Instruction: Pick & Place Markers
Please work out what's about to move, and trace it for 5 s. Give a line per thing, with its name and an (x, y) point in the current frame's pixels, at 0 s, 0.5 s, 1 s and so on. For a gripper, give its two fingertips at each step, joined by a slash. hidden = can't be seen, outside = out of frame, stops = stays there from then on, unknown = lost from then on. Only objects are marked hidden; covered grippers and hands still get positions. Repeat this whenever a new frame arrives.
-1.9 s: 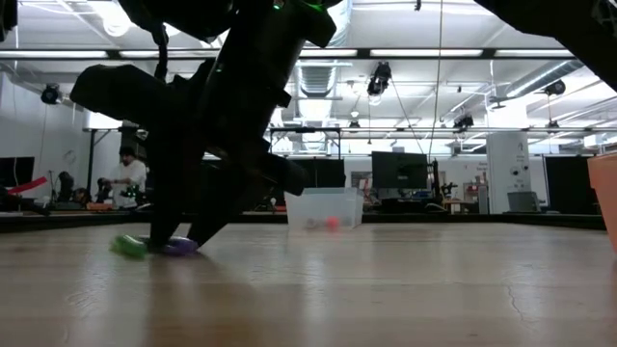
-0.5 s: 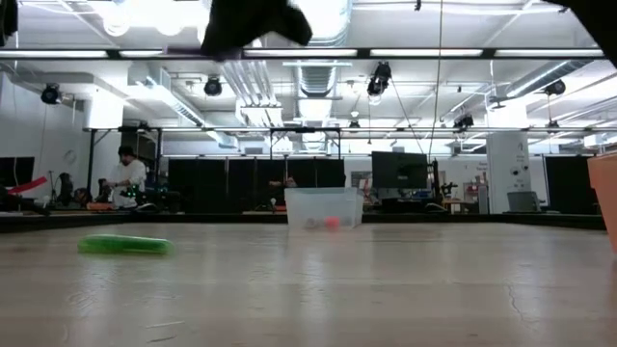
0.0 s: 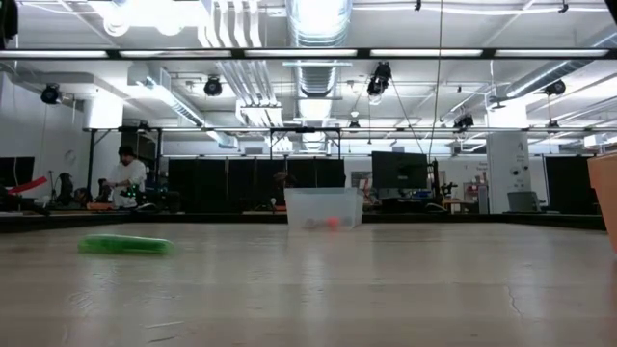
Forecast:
robot's right gripper: outside outside outside outside outside outside outside outside outside outside/(231, 1) outside/(227, 17)

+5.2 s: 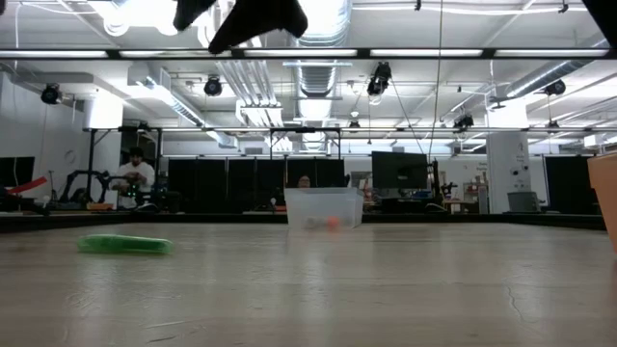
robot's right gripper: (183, 26)/(214, 49) (147, 123)/(177, 133) (124, 204)/(157, 207) (122, 238)/(154, 239) (162, 270)/(167, 270) (206, 179)/(208, 180) outside outside outside outside outside

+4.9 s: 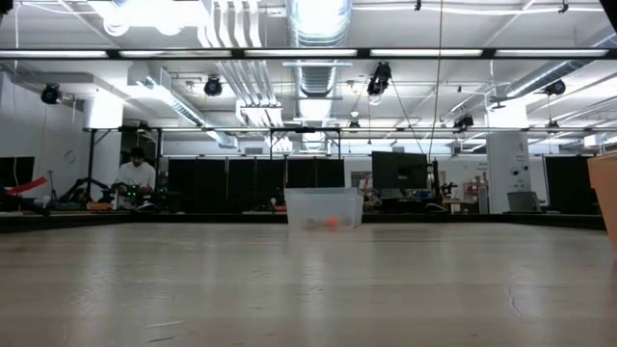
robot's right gripper: outside outside outside outside outside (251, 17)/(251, 38) (381, 88)/(362, 96) (459, 75)/(436, 85) (461, 55)/(439, 68) (451, 51)/(429, 64) (445, 48)/(424, 62)

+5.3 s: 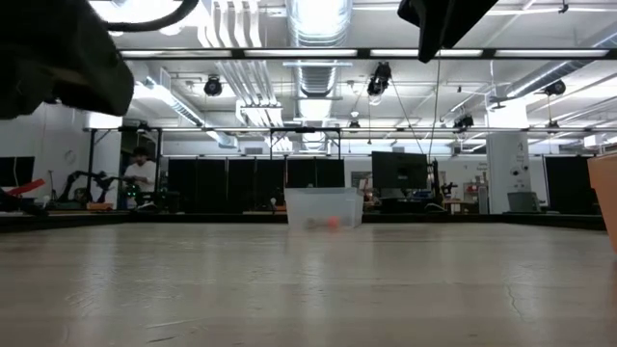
robot's right gripper: (444, 48)/(423, 61) (433, 41)/(412, 55) (425, 35)/(404, 49) (425, 35)/(403, 49) (425, 35)/(402, 48) (423, 34)/(401, 47) (419, 31)/(397, 45) (419, 31)/(396, 44) (418, 30)/(395, 43) (418, 28)/(395, 41) (421, 12)/(400, 28)

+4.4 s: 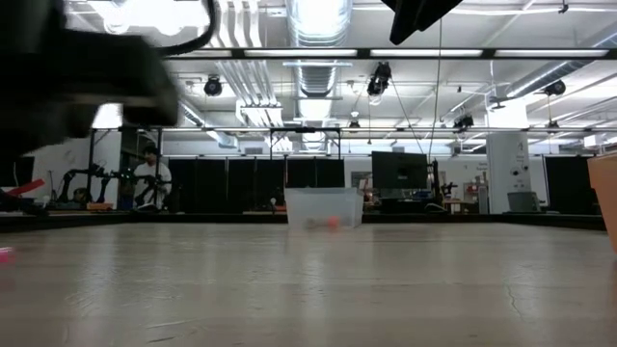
robot's left gripper: outside outside outside outside (109, 8)/outside outside outside (162, 32)/(161, 24) (138, 39)/(136, 31) (146, 94)/(145, 88) (148, 92)/(147, 85)
robot's right gripper: (417, 29)/(394, 42) (421, 13)/(399, 28) (410, 3)/(391, 21) outside/(380, 2) outside outside outside outside/(415, 20) (484, 24)/(463, 42) (498, 48)/(477, 62) (497, 64)/(477, 76)

